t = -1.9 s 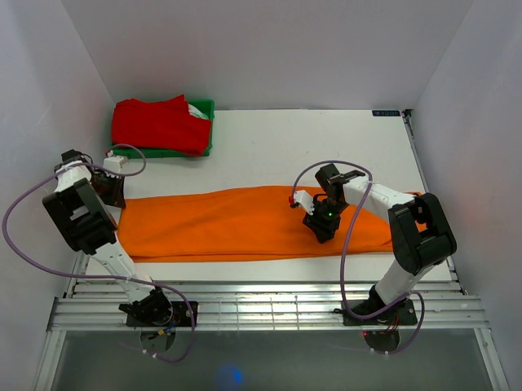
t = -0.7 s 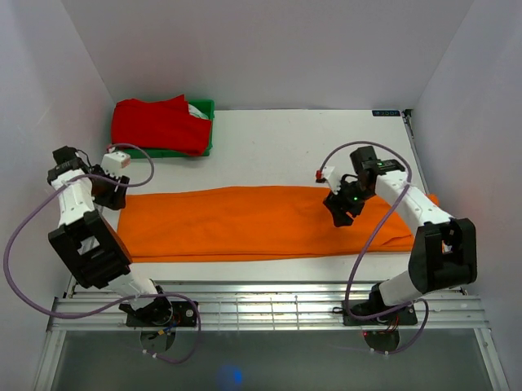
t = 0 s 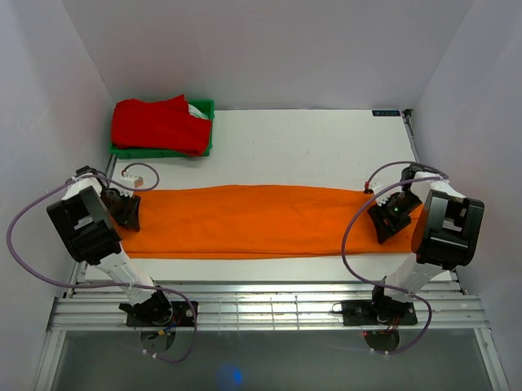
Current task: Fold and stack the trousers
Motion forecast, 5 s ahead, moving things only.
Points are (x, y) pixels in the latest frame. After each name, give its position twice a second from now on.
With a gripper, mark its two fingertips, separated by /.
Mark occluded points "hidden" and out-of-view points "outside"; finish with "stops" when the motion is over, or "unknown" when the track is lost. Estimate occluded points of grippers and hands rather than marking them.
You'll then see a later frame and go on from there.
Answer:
robot's left gripper: (128, 227)/(138, 229) (170, 159)/(180, 173) (230, 157)/(239, 168) (262, 167)/(272, 174) (292, 191)/(301, 196) (306, 208)/(315, 211) (316, 209)/(324, 210) (323, 208)/(329, 207) (322, 186)/(325, 183) (271, 140)/(278, 145) (301, 205)/(302, 220)
robot's right gripper: (380, 242)/(389, 236) (363, 178)/(372, 169) (324, 195)/(327, 190) (328, 208)/(328, 208) (330, 214)/(330, 214) (331, 214)/(331, 214) (334, 227)/(334, 221) (330, 232)/(330, 228) (331, 233)/(330, 230) (330, 212)/(335, 200) (332, 198)/(337, 192)

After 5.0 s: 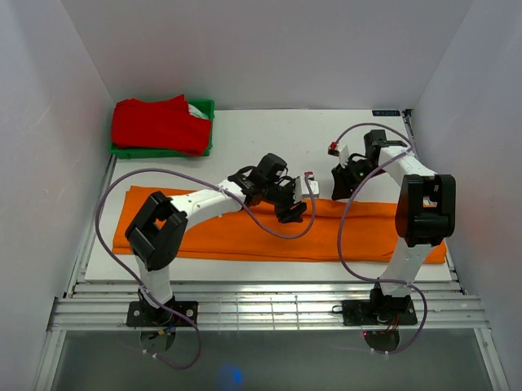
robot's left gripper: (301, 205)/(302, 220) (301, 182)/(306, 196) (307, 200)/(309, 210) (309, 212)/(309, 212) (306, 230)/(306, 230) (308, 228)/(308, 228) (308, 234)/(308, 234) (308, 233)/(308, 233) (300, 227)/(299, 240) (287, 256)/(287, 257) (286, 262)/(284, 268)
robot's right gripper: (332, 198)/(337, 192) (335, 216)/(336, 214) (336, 213)/(336, 213) (334, 210)/(334, 210) (338, 212)/(339, 208) (323, 211)/(325, 206) (321, 220)/(327, 211) (326, 219)/(326, 219) (324, 201)/(324, 201) (321, 190)/(321, 190) (318, 188)/(326, 179)

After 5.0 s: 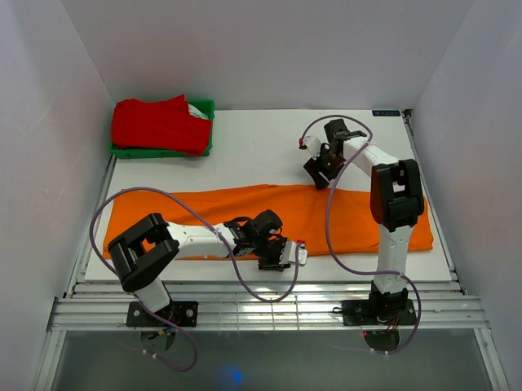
orange trousers: (270, 222) (270, 222) (271, 222) (273, 222) (274, 222) (275, 222) (276, 222) (276, 222) (277, 221) (282, 218) (282, 218)
robot's left gripper: (285, 263)/(284, 270) (274, 211)/(278, 218) (212, 189)/(218, 191) (145, 184)/(151, 185) (112, 224)/(118, 223) (117, 243)/(122, 241) (119, 249)/(129, 246) (120, 234)/(130, 234) (135, 221)/(143, 222) (148, 202)/(156, 203) (127, 221)/(132, 228)
robot's right gripper: (318, 188)/(328, 177) (378, 180)/(393, 171) (388, 226)/(400, 221) (394, 227)/(406, 221) (391, 213)/(403, 206) (349, 204)/(359, 197) (350, 208)/(359, 202) (329, 196)/(335, 187) (277, 218)/(279, 210) (296, 204)/(299, 197) (247, 235)/(246, 228)

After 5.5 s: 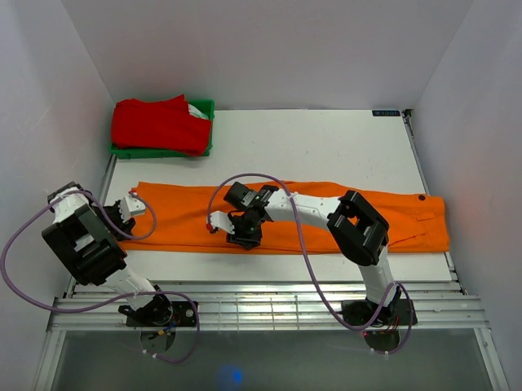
robot's left gripper: (130, 228)/(133, 238) (133, 236)/(135, 244) (125, 228)/(127, 236) (124, 227)/(126, 237) (126, 229)/(128, 239) (127, 234)/(130, 244) (128, 237)/(129, 240) (123, 229)/(123, 231) (123, 240)/(124, 243) (106, 203)/(113, 215) (115, 189)/(126, 193)
robot's right gripper: (246, 249)/(246, 243) (247, 246)/(247, 246) (247, 245)/(247, 245) (246, 242)/(246, 242) (247, 241)/(247, 241) (247, 241)/(247, 241) (247, 241)/(247, 241) (246, 237)/(246, 237) (248, 243)/(248, 243) (248, 255)/(248, 236) (298, 223)/(306, 211)

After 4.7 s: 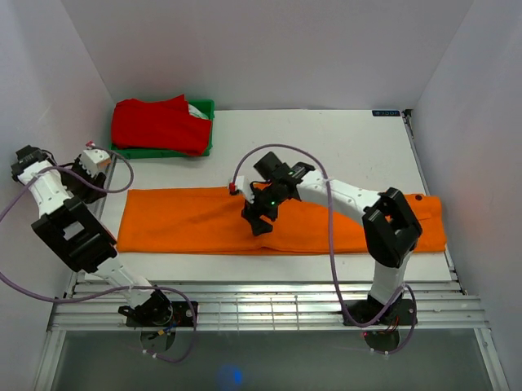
orange trousers: (280, 220) (280, 219) (280, 219) (280, 219) (279, 219) (278, 219) (277, 219) (277, 219) (272, 216) (249, 208) (256, 209)
robot's left gripper: (97, 183)/(107, 194) (123, 190)/(133, 192) (132, 190)/(136, 191) (133, 191)/(139, 192) (134, 194)/(134, 194) (120, 192)/(125, 193) (106, 216)/(121, 214) (113, 223)/(125, 220) (134, 216)/(134, 216) (98, 177)/(98, 177) (176, 172)/(176, 172)
robot's right gripper: (254, 234)/(256, 217) (312, 232)/(320, 220) (317, 233)/(325, 222) (318, 233)/(325, 222) (319, 232)/(325, 222) (318, 233)/(325, 222) (315, 225)/(325, 210) (324, 224)/(336, 208) (324, 223)/(337, 207) (327, 222)/(340, 206) (344, 214)/(359, 200)

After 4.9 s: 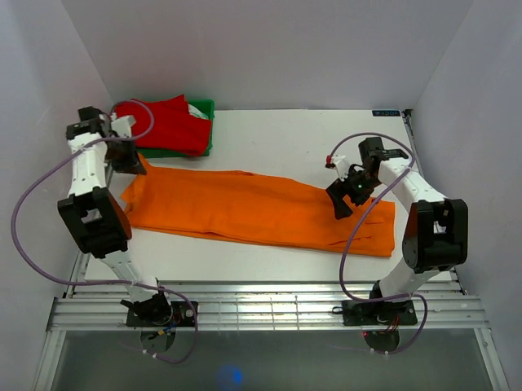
orange trousers: (252, 209) (266, 209) (273, 211) (274, 211) (274, 211) (274, 211) (272, 210) (246, 205) (265, 206) (278, 208) (288, 213)
robot's left gripper: (146, 173)/(146, 173) (223, 180)/(223, 180) (256, 196)/(256, 196) (247, 194)/(265, 191) (152, 190)/(173, 185) (171, 210)/(182, 204) (177, 203)/(177, 203) (160, 177)/(160, 177) (223, 163)/(223, 163) (283, 184)/(283, 184) (322, 206)/(322, 206)
robot's right gripper: (337, 217)/(351, 203) (364, 210)/(381, 199) (379, 212)/(397, 203) (383, 213)/(401, 206) (385, 217)/(403, 217) (378, 225)/(396, 227) (376, 226)/(393, 228) (372, 220)/(389, 224) (351, 217)/(363, 222) (347, 219)/(347, 219) (343, 221)/(343, 221)

